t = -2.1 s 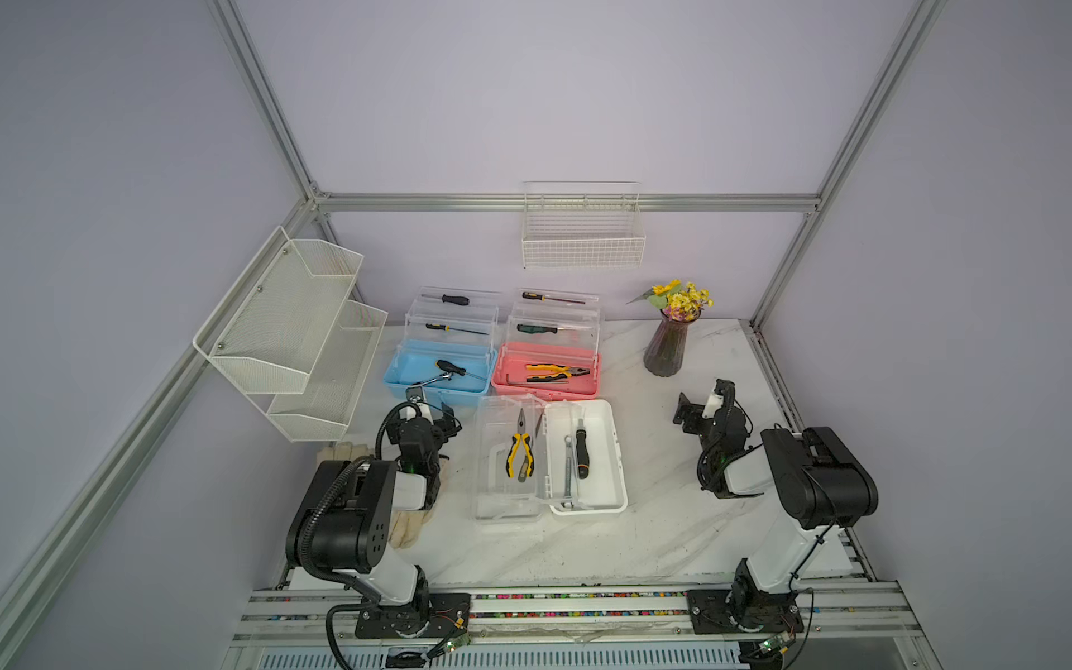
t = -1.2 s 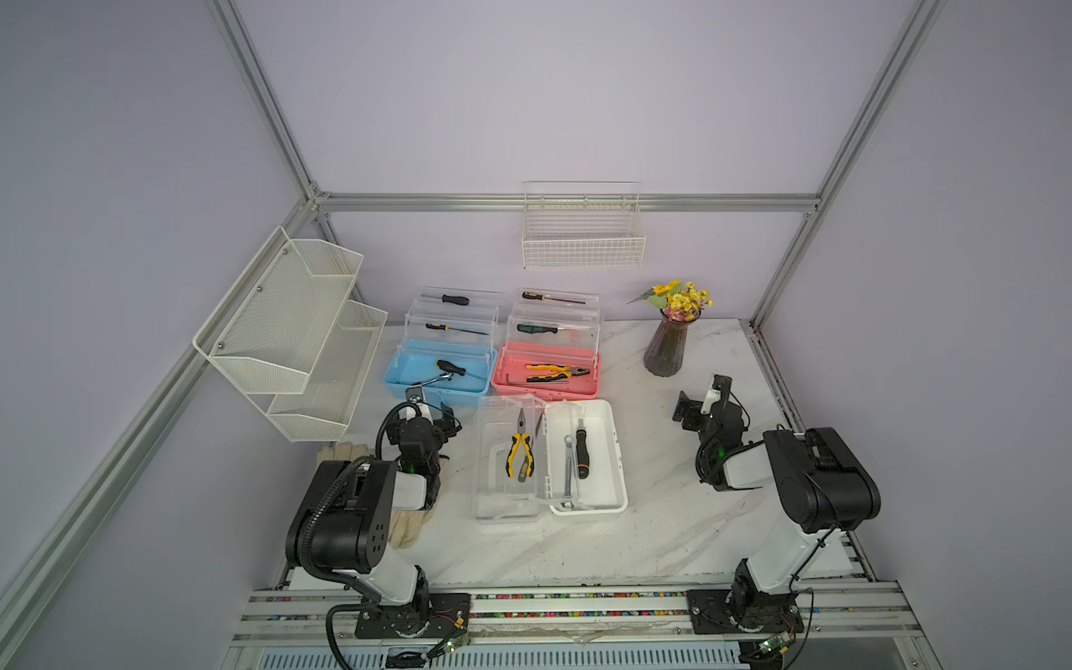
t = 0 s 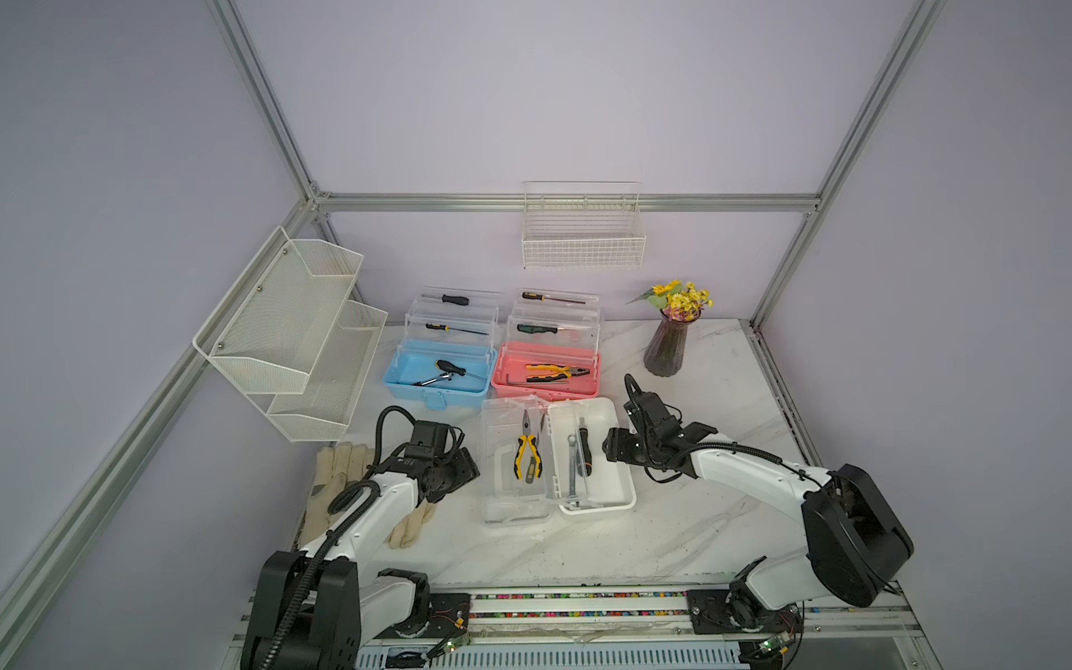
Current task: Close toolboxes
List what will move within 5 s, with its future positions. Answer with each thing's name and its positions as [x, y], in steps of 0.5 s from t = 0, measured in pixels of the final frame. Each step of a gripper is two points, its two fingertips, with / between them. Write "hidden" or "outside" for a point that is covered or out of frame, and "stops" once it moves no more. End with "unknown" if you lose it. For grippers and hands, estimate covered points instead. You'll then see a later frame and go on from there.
robot's left gripper: [451, 482]/[475, 466] [466, 474]/[479, 465] [451, 471]/[476, 457] [471, 496]/[490, 485] [485, 489]/[488, 487] [478, 479]/[481, 478] [481, 457]/[484, 457] [500, 445]/[503, 446] [547, 427]/[566, 433] [579, 422]/[609, 429] [525, 411]/[572, 416]
robot's right gripper: [604, 445]/[629, 449] [612, 441]/[627, 443] [616, 441]/[630, 443] [615, 441]/[629, 443] [617, 442]/[627, 443] [619, 444]/[625, 444] [616, 446]/[623, 446] [614, 448]/[620, 448] [612, 447]/[619, 448] [604, 443]/[621, 446] [628, 428]/[648, 433]

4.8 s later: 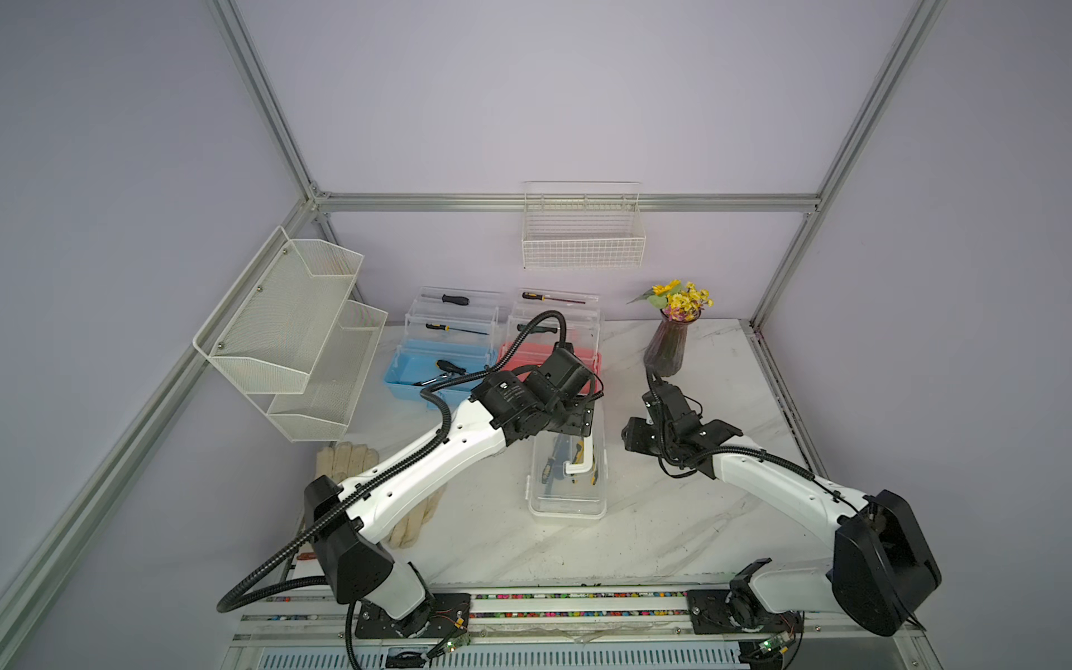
white toolbox with clear lid: [568, 459] [568, 459] [568, 459] [560, 454] [553, 449] [551, 447] [549, 446] [550, 445] [552, 444] [555, 445] [559, 448]
robot's left gripper: [549, 408]/[588, 413] [525, 423]/[569, 428] [535, 431]/[577, 434] [530, 432]/[563, 428] [519, 429]/[546, 422] [520, 427]/[547, 419] [520, 427]/[547, 419] [520, 426]/[546, 418] [523, 426]/[549, 418] [527, 426]/[555, 418] [528, 433]/[564, 421]
robot's right gripper: [623, 432]/[642, 436] [623, 435]/[645, 440] [620, 442]/[646, 449] [609, 445]/[634, 453] [593, 449]/[613, 461] [589, 438]/[602, 451] [585, 442]/[597, 457] [585, 439]/[597, 453] [583, 437]/[597, 449] stops

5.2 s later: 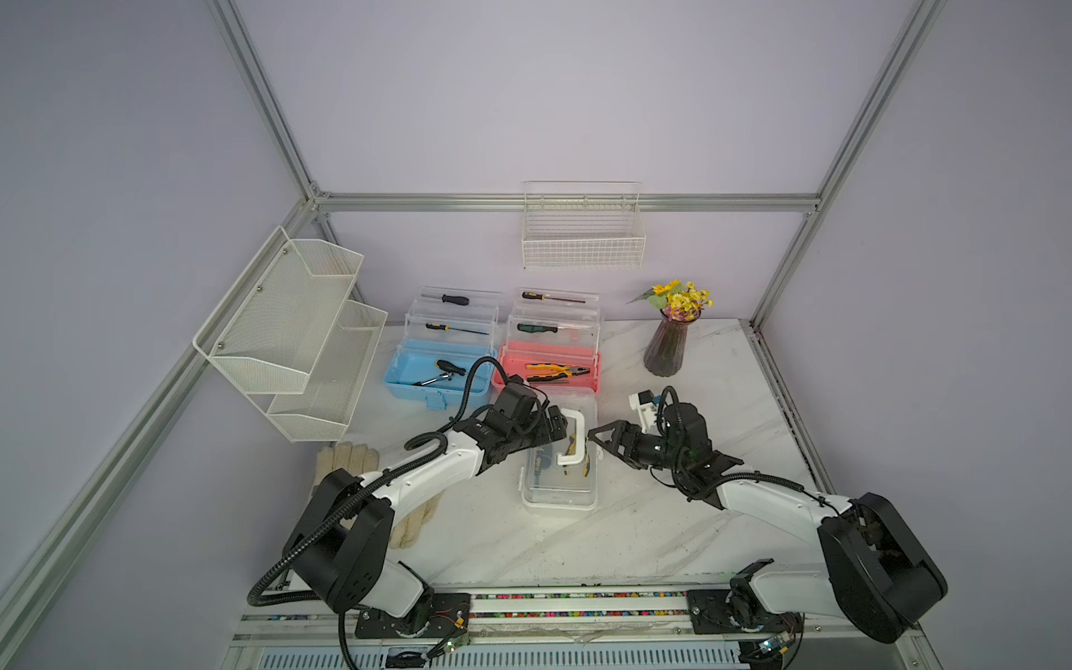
robot's right gripper: [589, 434]/[605, 445] [593, 437]/[604, 444] [594, 438]/[602, 445] [594, 440]/[600, 445] [593, 440]/[600, 445] [592, 440]/[598, 443] [586, 437]/[593, 440] [583, 446]/[591, 449] [577, 446]/[586, 450] [603, 431]/[609, 434] [599, 457]/[604, 459]

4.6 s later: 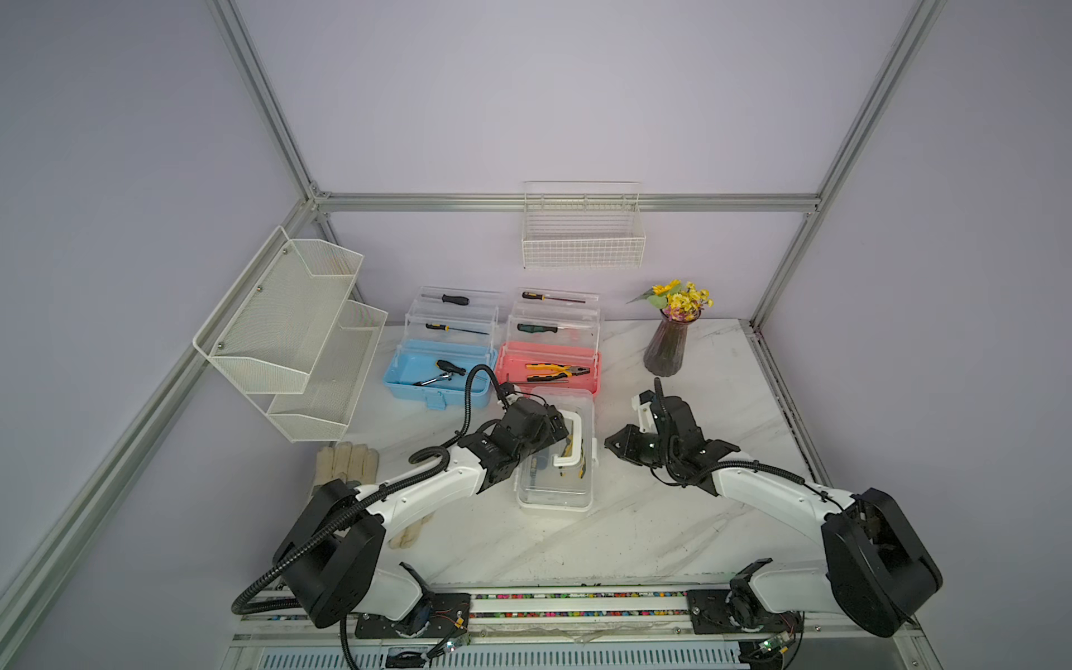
white toolbox with clear lid: [556, 451] [558, 451] [560, 451] [566, 452] [574, 454] [578, 453] [610, 443] [660, 427] [668, 424] stops
robot's left gripper: [527, 436]/[562, 418] [527, 436]/[562, 418] [529, 438]/[564, 419] [534, 435]/[568, 416] [544, 438]/[579, 420] [521, 430]/[559, 414] [489, 420]/[527, 402] [491, 421]/[528, 403] [484, 423]/[522, 406] [479, 430]/[518, 416] [478, 430]/[517, 416]
robot's right gripper: [606, 441]/[610, 443] [598, 457]/[603, 459] [596, 457]/[601, 459] [601, 456]/[614, 459] [604, 431]/[629, 434] [586, 442]/[612, 442] [628, 420]/[649, 423] [685, 408]/[706, 411] [631, 377]/[662, 376] [546, 395]/[575, 384] [520, 390]/[543, 376]

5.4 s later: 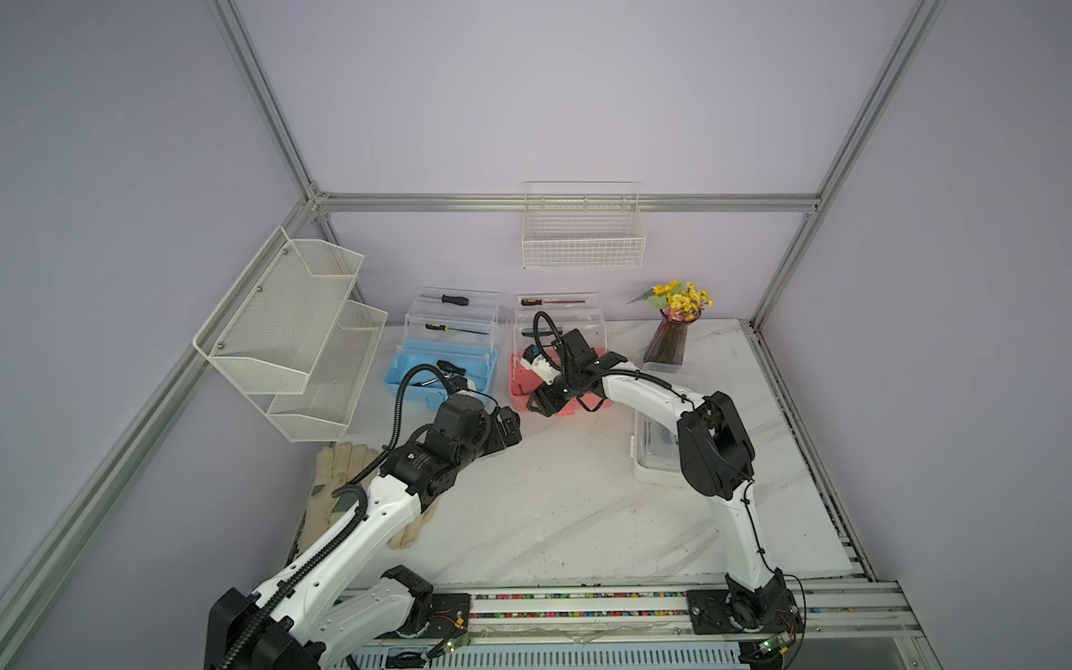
white toolbox with clear lid: [668, 424] [672, 424] [672, 424] [672, 424] [672, 424] [678, 424] [703, 422] stops
pink toolbox with clear lid: [561, 355] [566, 399] [565, 402] [565, 402] [557, 404] [551, 410] [575, 426] [575, 434] stops
robot's left gripper: [478, 430]/[517, 416] [480, 431]/[519, 417] [481, 429]/[519, 415] [489, 423]/[526, 411] [481, 417]/[517, 404] [465, 421]/[503, 405] [459, 424]/[497, 406] [458, 431]/[496, 413] [449, 460]/[481, 437] [479, 478]/[505, 461] [494, 470]/[502, 465]
robot's right gripper: [527, 408]/[542, 393] [557, 453]/[575, 435] [586, 444]/[615, 449] [591, 437]/[618, 450] [594, 433]/[613, 442] [611, 425]/[624, 429] [647, 420]/[658, 421] [637, 414]/[647, 413] [633, 399]/[662, 402] [635, 444]/[659, 451] [631, 444]/[645, 448]

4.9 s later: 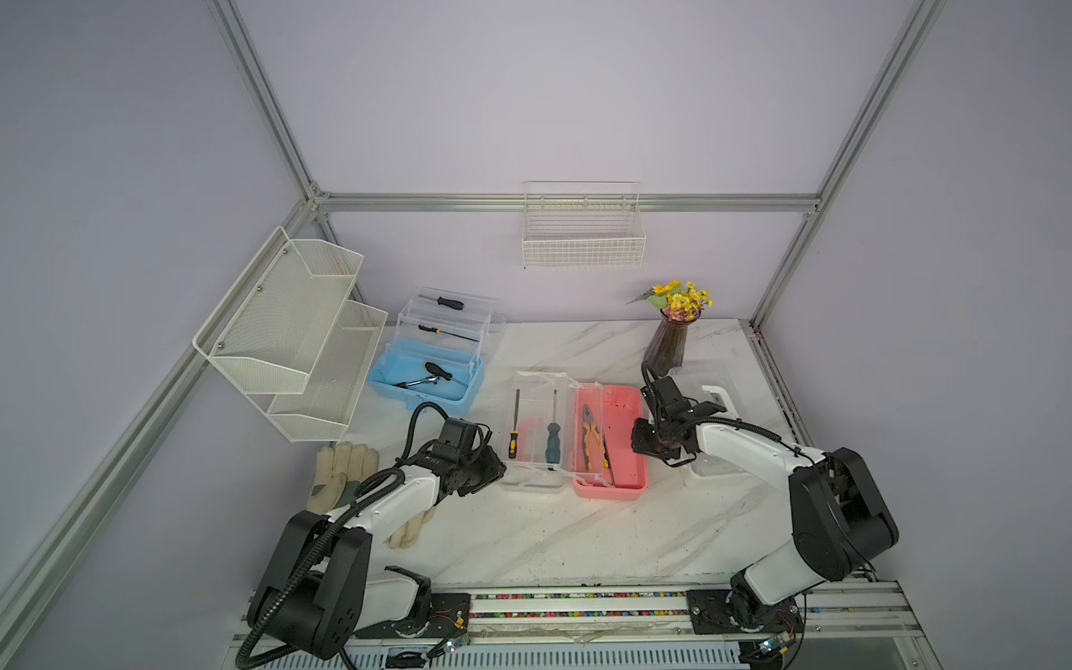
robot's left gripper: [492, 473]/[504, 466] [488, 467]/[491, 466] [474, 457]/[476, 457] [501, 427]/[503, 428] [564, 419]/[600, 433] [576, 410]/[619, 425] [472, 374]/[524, 370] [511, 396]/[556, 395] [540, 404]/[584, 406] [524, 396]/[566, 394] [531, 415]/[571, 414]
robot's right gripper: [633, 443]/[647, 447] [619, 442]/[631, 443] [601, 444]/[611, 443] [590, 446]/[606, 445] [587, 439]/[613, 440] [603, 431]/[629, 435] [608, 425]/[636, 430] [610, 430]/[639, 435] [620, 426]/[647, 434] [616, 428]/[641, 437] [620, 432]/[642, 443]

